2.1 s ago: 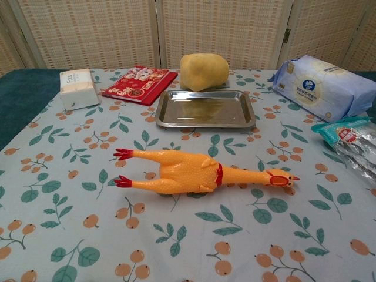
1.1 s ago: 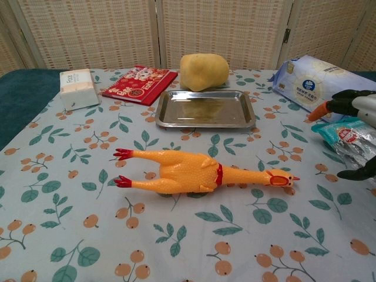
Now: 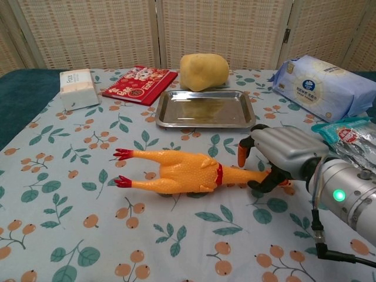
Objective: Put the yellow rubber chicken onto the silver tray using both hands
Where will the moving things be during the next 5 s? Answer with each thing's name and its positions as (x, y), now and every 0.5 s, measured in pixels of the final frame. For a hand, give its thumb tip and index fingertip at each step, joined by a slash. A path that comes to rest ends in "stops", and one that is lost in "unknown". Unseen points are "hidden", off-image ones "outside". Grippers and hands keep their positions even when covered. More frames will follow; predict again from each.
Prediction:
yellow rubber chicken: (198, 173) (197, 172) (192, 166) (180, 151) (162, 135) (139, 126) (133, 121) (137, 118) (132, 114) (128, 111) (131, 117)
left robot hand: outside outside outside outside (13, 155)/(52, 96) (76, 156)/(112, 101) (117, 144)/(144, 93) (126, 140)/(149, 91) (125, 134)/(141, 92) (125, 125)/(133, 90) (124, 138)/(138, 97)
right robot hand: (248, 183)/(241, 166) (244, 183)/(236, 169) (237, 182)/(233, 169) (229, 158)/(226, 146) (215, 141)/(211, 129) (190, 132)/(187, 120) (175, 126)/(172, 114) (170, 119)/(166, 108) (171, 113)/(168, 102) (175, 109)/(173, 99) (178, 108)/(177, 97)

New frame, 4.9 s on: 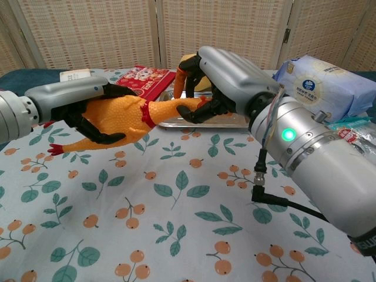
yellow rubber chicken: (129, 118) (136, 116) (133, 106) (134, 103) (133, 110) (133, 112) (156, 103) (188, 95) (215, 92) (211, 98) (209, 101)
silver tray: (205, 109) (205, 109) (205, 109) (205, 109) (205, 109) (205, 109) (205, 109) (205, 109) (205, 109) (193, 111) (187, 111)
left robot hand: (125, 136)/(137, 96) (122, 149)/(145, 98) (128, 125)/(137, 84) (130, 119)/(138, 81) (132, 122)/(148, 70) (131, 131)/(150, 79) (118, 111)/(136, 64) (84, 90)/(95, 39) (75, 98)/(87, 46) (80, 110)/(92, 63) (81, 110)/(93, 63)
right robot hand: (178, 109)/(177, 98) (180, 104)/(179, 94) (179, 98)/(179, 89) (182, 96)/(181, 87) (184, 100)/(183, 89) (190, 96)/(188, 88) (205, 96)/(204, 87) (227, 90)/(226, 81) (247, 88)/(247, 80) (239, 99)/(240, 92) (233, 113)/(228, 70)

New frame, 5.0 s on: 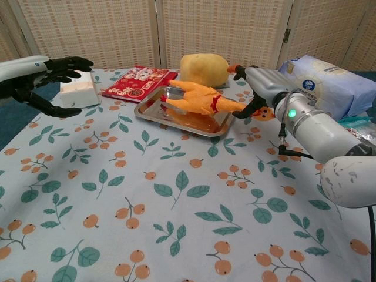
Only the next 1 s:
yellow rubber chicken: (209, 101) (215, 107) (215, 107)
left robot hand: (81, 110)/(93, 63) (78, 106)/(92, 55) outside
right robot hand: (233, 113)/(228, 70) (242, 118)/(227, 61) (375, 91)/(341, 32)

